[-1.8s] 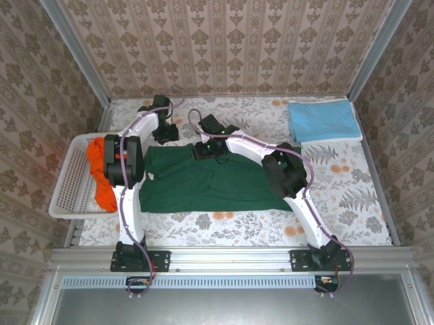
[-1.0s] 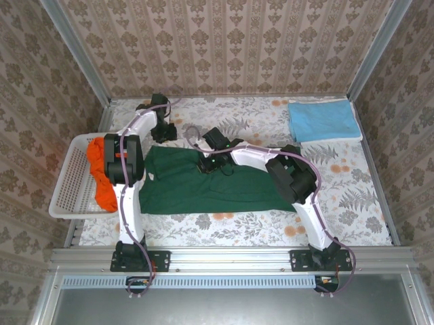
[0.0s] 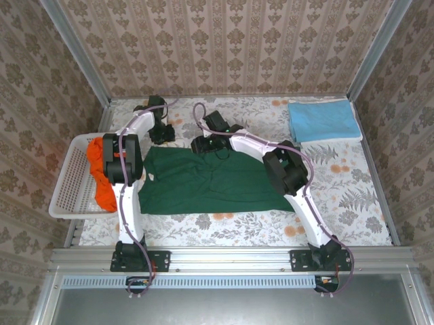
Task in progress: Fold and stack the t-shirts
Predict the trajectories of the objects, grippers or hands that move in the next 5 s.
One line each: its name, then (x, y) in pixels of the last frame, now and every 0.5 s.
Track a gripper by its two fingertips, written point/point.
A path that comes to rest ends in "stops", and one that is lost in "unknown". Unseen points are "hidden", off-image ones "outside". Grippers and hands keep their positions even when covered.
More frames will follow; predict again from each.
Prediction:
robot's left gripper: (167, 143)/(171, 142) (167, 143)/(171, 142) (167, 143)/(171, 142) (167, 143)/(171, 142) (167, 143)/(171, 142) (168, 143)/(171, 142) (168, 143)/(171, 142) (167, 144)/(172, 143) (183, 156)/(188, 156) (166, 185)/(171, 184) (160, 167)/(167, 165)
robot's right gripper: (194, 148)/(203, 147) (190, 149)/(197, 148) (191, 151)/(195, 150) (191, 154)/(193, 153) (189, 148)/(191, 148) (194, 163)/(194, 162) (199, 181)/(201, 180) (204, 186)/(210, 181) (244, 154)/(256, 156) (254, 157)/(266, 160) (265, 159)/(278, 164)

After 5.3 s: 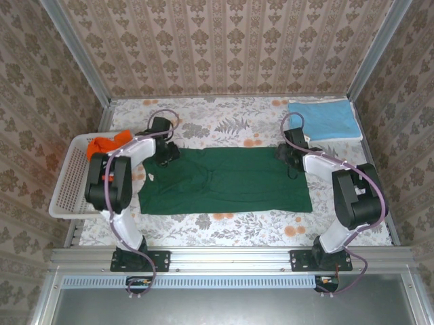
dark green t-shirt: (224, 180) (224, 169) (224, 158) (227, 159) (232, 161) (238, 162) (232, 164) (225, 165) stops
robot's left gripper: (170, 160)/(175, 157) (179, 133)/(184, 130) (194, 114)/(205, 108) (171, 126)/(180, 120) (179, 137)/(186, 131) (205, 124)/(215, 120) (206, 120)/(217, 116) (192, 110)/(203, 105) (180, 108)/(195, 103) (184, 211)/(194, 209) (185, 230)/(194, 227)
robot's right gripper: (281, 153)/(294, 160) (288, 158)/(300, 167) (289, 169)/(301, 179) (252, 185)/(262, 186) (250, 196)/(260, 197) (225, 205)/(234, 208) (199, 207)/(209, 213) (187, 208)/(200, 213) (219, 181)/(234, 184) (264, 215)/(275, 218) (259, 220)/(268, 223)

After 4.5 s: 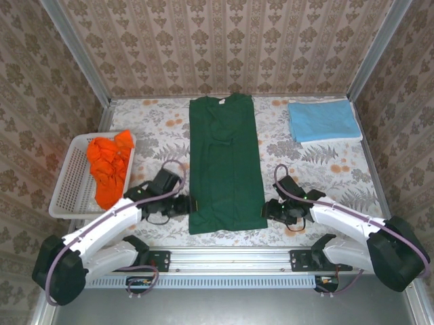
dark green t-shirt: (225, 165) (225, 165) (225, 165) (225, 165) (226, 168) (226, 169) (226, 154) (226, 149) stops
robot's left gripper: (184, 210)/(194, 208) (185, 230)/(194, 227) (187, 230)/(194, 228) (190, 229)/(193, 228) (194, 230)/(194, 230) (190, 228)/(190, 228) (197, 176)/(197, 176) (197, 159)/(197, 159) (194, 151)/(194, 151) (188, 147)/(193, 143) (204, 160)/(210, 158)
robot's right gripper: (264, 215)/(275, 218) (259, 220)/(268, 223) (260, 222)/(267, 225) (263, 224)/(264, 224) (262, 231)/(262, 231) (260, 231)/(260, 231) (262, 190)/(262, 191) (258, 161)/(258, 161) (258, 154)/(258, 154) (256, 145)/(263, 152) (256, 166)/(258, 168)

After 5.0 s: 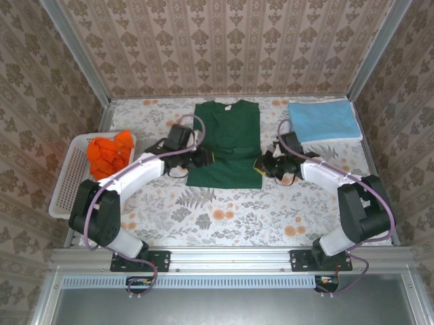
dark green t-shirt: (226, 146) (226, 147) (226, 153) (226, 160) (226, 167) (227, 169) (227, 169) (224, 169) (220, 169) stops
robot's left gripper: (205, 161)/(211, 159) (207, 180)/(211, 179) (203, 202)/(208, 202) (195, 197)/(201, 197) (202, 180)/(209, 178) (203, 175)/(211, 173) (223, 170)/(231, 170) (208, 174)/(215, 173) (194, 173)/(206, 170) (196, 185)/(205, 184) (183, 203)/(194, 200)
robot's right gripper: (255, 167)/(258, 169) (246, 184)/(248, 185) (246, 200)/(249, 201) (254, 202)/(258, 204) (243, 187)/(246, 188) (245, 171)/(247, 172) (247, 165)/(251, 167) (256, 168)/(260, 170) (257, 169)/(264, 173) (243, 193)/(251, 195) (242, 201)/(250, 204)

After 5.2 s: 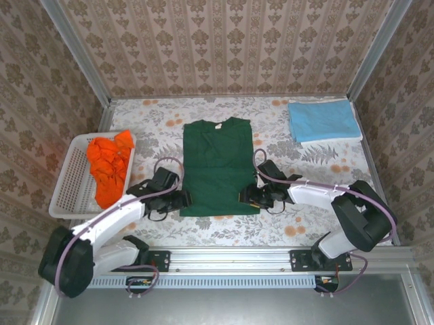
dark green t-shirt: (219, 169) (219, 169) (219, 169) (219, 169) (221, 178) (221, 179) (220, 167) (220, 155) (219, 148) (219, 149) (218, 158)
robot's left gripper: (172, 205)/(187, 201) (176, 214)/(186, 211) (182, 214)/(189, 211) (186, 211)/(186, 211) (186, 221)/(186, 221) (186, 218)/(186, 218) (187, 166)/(187, 166) (194, 134)/(194, 134) (187, 120)/(194, 115) (204, 140)/(210, 137) (203, 171)/(208, 168)
robot's right gripper: (241, 201)/(250, 204) (251, 206)/(261, 210) (254, 212)/(262, 214) (257, 212)/(257, 212) (260, 217)/(260, 217) (260, 224)/(261, 224) (255, 178)/(255, 179) (256, 148)/(256, 148) (260, 133)/(267, 139) (233, 157)/(237, 160) (233, 174)/(236, 175)

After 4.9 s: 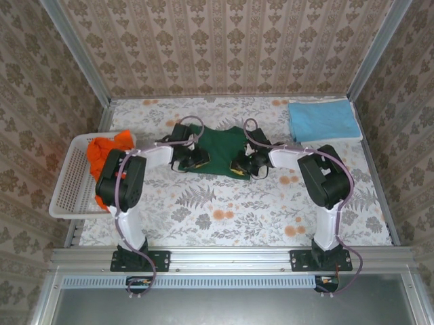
dark green t-shirt: (218, 151) (219, 187) (219, 187) (219, 187) (219, 188) (217, 184) (216, 181) stops
robot's left gripper: (203, 164)/(208, 161) (197, 206)/(204, 204) (173, 173)/(185, 167) (185, 167)/(192, 165) (186, 165)/(187, 165) (168, 174)/(174, 170) (174, 164)/(185, 161) (199, 197)/(206, 195) (179, 204)/(189, 201) (195, 160)/(199, 159) (183, 168)/(187, 166)
robot's right gripper: (232, 170)/(235, 172) (239, 204)/(246, 206) (256, 164)/(269, 171) (248, 161)/(256, 164) (248, 160)/(249, 160) (239, 146)/(243, 147) (243, 150)/(254, 155) (236, 186)/(241, 188) (239, 185)/(247, 189) (230, 155)/(232, 156) (233, 153)/(235, 154)

